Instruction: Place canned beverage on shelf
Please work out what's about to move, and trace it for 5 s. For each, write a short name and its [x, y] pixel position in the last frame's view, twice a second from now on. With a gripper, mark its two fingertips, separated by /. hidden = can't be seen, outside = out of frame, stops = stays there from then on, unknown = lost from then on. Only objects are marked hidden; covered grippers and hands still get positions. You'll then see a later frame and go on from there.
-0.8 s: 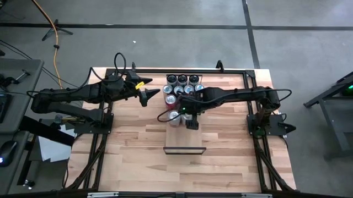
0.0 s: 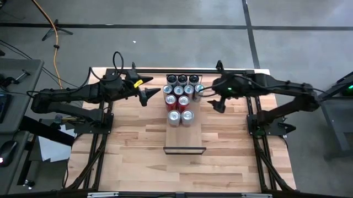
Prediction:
robot's left gripper: [153, 79]/[159, 88] [154, 74]/[159, 83] [156, 79]/[159, 87] [146, 78]/[146, 78] [141, 88]/[141, 88] [133, 95]/[133, 96] [136, 99]/[136, 99] [136, 99]/[136, 99] [136, 99]/[136, 99] [136, 99]/[136, 99] [138, 102]/[138, 102]
robot's right gripper: [208, 101]/[212, 87] [202, 97]/[203, 83] [198, 94]/[200, 81] [203, 90]/[203, 89] [208, 92]/[208, 91] [209, 93]/[209, 93] [212, 98]/[212, 98] [225, 107]/[225, 107] [225, 110]/[225, 110] [221, 114]/[221, 114] [222, 113]/[222, 113]

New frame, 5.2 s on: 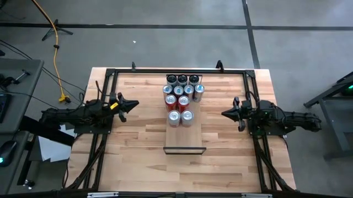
robot's left gripper: [138, 102]/[138, 102] [138, 102]/[138, 102] [138, 102]/[138, 102] [140, 112]/[140, 112] stops

